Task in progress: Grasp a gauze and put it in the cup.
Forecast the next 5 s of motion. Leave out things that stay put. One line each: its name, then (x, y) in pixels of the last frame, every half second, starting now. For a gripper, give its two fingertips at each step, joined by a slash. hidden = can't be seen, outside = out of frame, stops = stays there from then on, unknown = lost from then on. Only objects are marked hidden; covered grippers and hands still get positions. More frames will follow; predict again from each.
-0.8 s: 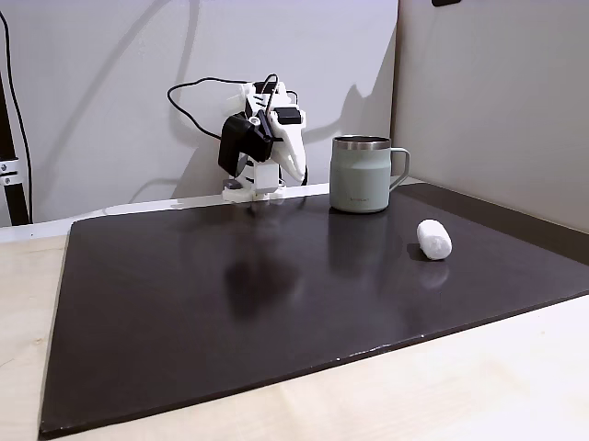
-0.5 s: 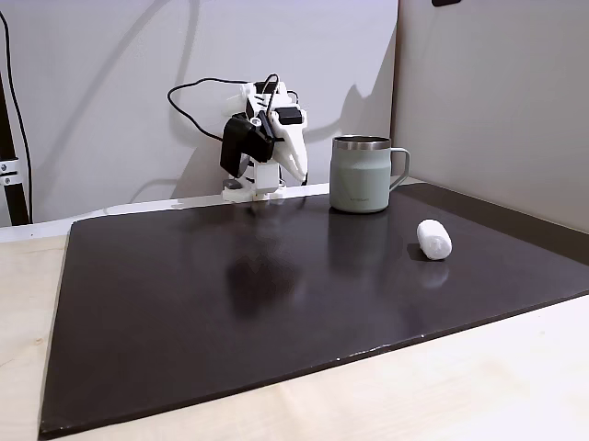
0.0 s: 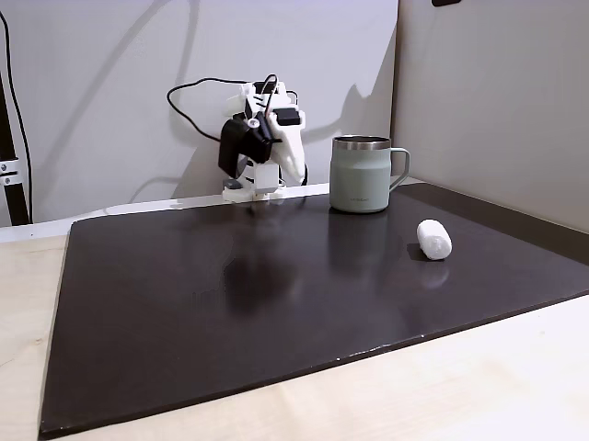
white gauze roll: (433, 240) (433, 240) (433, 240) (433, 240) (433, 240) (433, 240) (425, 203) (417, 166) (385, 119) (357, 99) (350, 116)
white robot gripper: (299, 182)/(303, 179) (296, 141)/(301, 141) (327, 162)/(362, 155) (357, 183)/(422, 170) (387, 230)/(452, 224) (399, 244)/(451, 241) (401, 211)/(440, 206) (402, 177)/(430, 171) (373, 129)/(395, 123) (345, 109)/(365, 104) (337, 125)/(356, 121)

